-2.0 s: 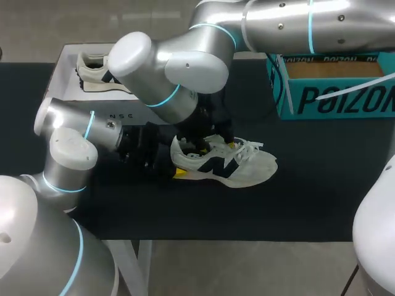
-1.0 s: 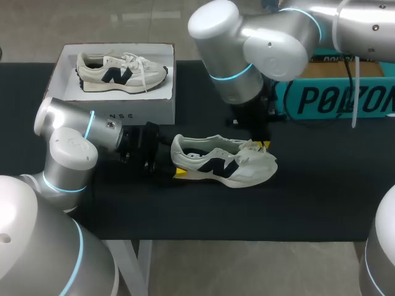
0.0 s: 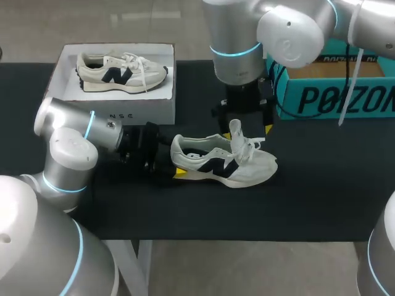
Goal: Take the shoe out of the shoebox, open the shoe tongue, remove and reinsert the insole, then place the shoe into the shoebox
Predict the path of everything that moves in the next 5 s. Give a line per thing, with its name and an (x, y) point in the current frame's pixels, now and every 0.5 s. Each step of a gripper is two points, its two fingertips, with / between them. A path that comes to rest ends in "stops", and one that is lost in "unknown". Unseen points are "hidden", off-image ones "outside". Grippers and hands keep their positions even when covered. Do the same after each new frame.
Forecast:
robot's right gripper: (232, 139)/(263, 133) (223, 142)/(246, 130) (213, 135)/(216, 132) (212, 140)/(212, 140) (210, 148)/(210, 148) (211, 151)/(211, 151) (213, 156)/(213, 156) (216, 156)/(216, 156) (218, 160)/(219, 152) (216, 171)/(217, 162) (214, 167)/(214, 166)

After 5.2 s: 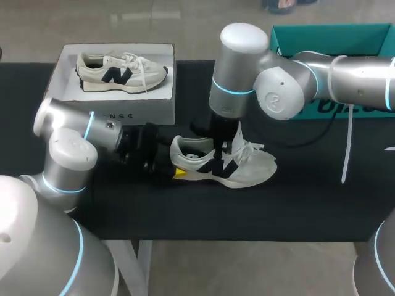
black insole with blue underside: (223, 163) (226, 154) (220, 143) (209, 131) (207, 120) (206, 113) (205, 93) (211, 80) (222, 75) (231, 92) (240, 106)
robot's right gripper: (215, 164)/(215, 163) (224, 147)/(224, 146) (221, 130)/(221, 129) (206, 123)/(206, 123) (202, 109)/(202, 108) (203, 109)/(203, 108) (200, 76)/(200, 76) (213, 72)/(213, 71) (224, 65)/(224, 65) (234, 79)/(234, 78) (246, 97)/(247, 97)

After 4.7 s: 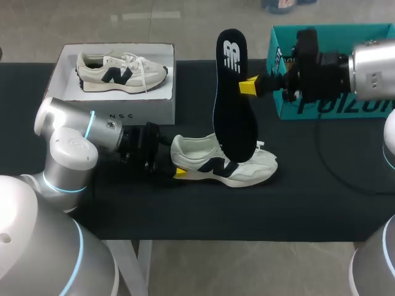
black insole with blue underside: (235, 99) (243, 110) (248, 128) stops
robot's left gripper: (187, 153)/(186, 173) (187, 153)/(186, 173) (187, 153)/(186, 173) (187, 153)/(186, 173) (186, 153)/(185, 173) (180, 152)/(181, 176) (183, 149)/(181, 173) (184, 142)/(181, 167) (181, 138)/(178, 161) (180, 136)/(177, 160) (189, 129)/(185, 153)
robot's right gripper: (240, 88)/(240, 88) (251, 100)/(251, 100) (252, 119)/(252, 118) (256, 119)/(256, 118) stops

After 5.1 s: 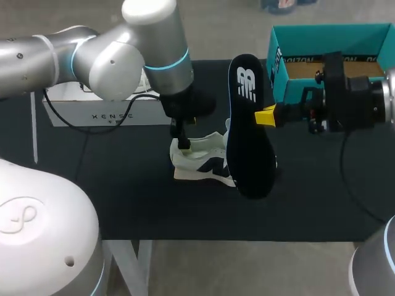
white sneaker with black logo: (223, 159) (223, 159) (223, 159) (223, 156) (219, 146) (215, 139) (214, 135) (217, 135) (222, 138) (227, 141) (227, 141)
robot's left gripper: (192, 126)/(188, 150) (211, 125)/(209, 148) (220, 137)/(219, 148) (218, 144)/(218, 145) (220, 130)/(219, 130) (221, 128)/(220, 128) (220, 125)/(219, 125) (221, 122)/(220, 122) (232, 129)/(231, 128) (236, 133)/(233, 132) (247, 116)/(225, 109)

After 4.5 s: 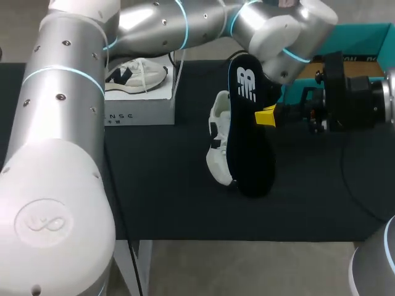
black insole with blue underside: (250, 129) (250, 129) (250, 129) (257, 115) (267, 101) (277, 87) (277, 86) (274, 86) (265, 75) (256, 64) (250, 62)
robot's left gripper: (236, 133)/(233, 132) (247, 116)/(225, 109) (244, 84)/(214, 77) (242, 68)/(212, 61) (237, 55)/(205, 53) (229, 44)/(198, 50) (231, 48)/(202, 59) (230, 27)/(202, 44) (226, 32)/(206, 54) (227, 37)/(216, 62) (229, 41)/(228, 67)
robot's right gripper: (256, 119)/(256, 118) (256, 119)/(256, 118) (256, 119)/(256, 118) (266, 104)/(266, 104) (277, 83)/(277, 83) (297, 70)/(296, 70) (292, 71)/(292, 71) (290, 72)/(290, 72) (282, 51)/(282, 52) (268, 46)/(269, 47) (253, 47)/(253, 47)

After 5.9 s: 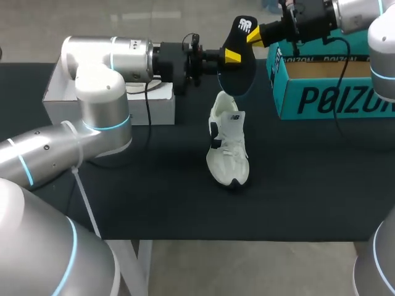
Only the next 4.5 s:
black insole with blue underside: (238, 58) (234, 57) (230, 56) (227, 55) (225, 54) (225, 52) (226, 48) (227, 44) (227, 45) (226, 47)
robot's left gripper: (240, 61)/(239, 68) (237, 63)/(237, 65) (233, 61)/(233, 63) (228, 60)/(228, 61) (227, 59)/(227, 60) (227, 59)/(227, 60) (227, 55)/(227, 56) (229, 42)/(229, 44) (227, 38)/(227, 39) (227, 38)/(227, 39)
robot's right gripper: (247, 41)/(247, 41) (248, 34)/(249, 39) (259, 20)/(263, 46) (290, 23)/(291, 52) (291, 35)/(290, 63) (288, 50)/(290, 76) (292, 53)/(294, 79) stops

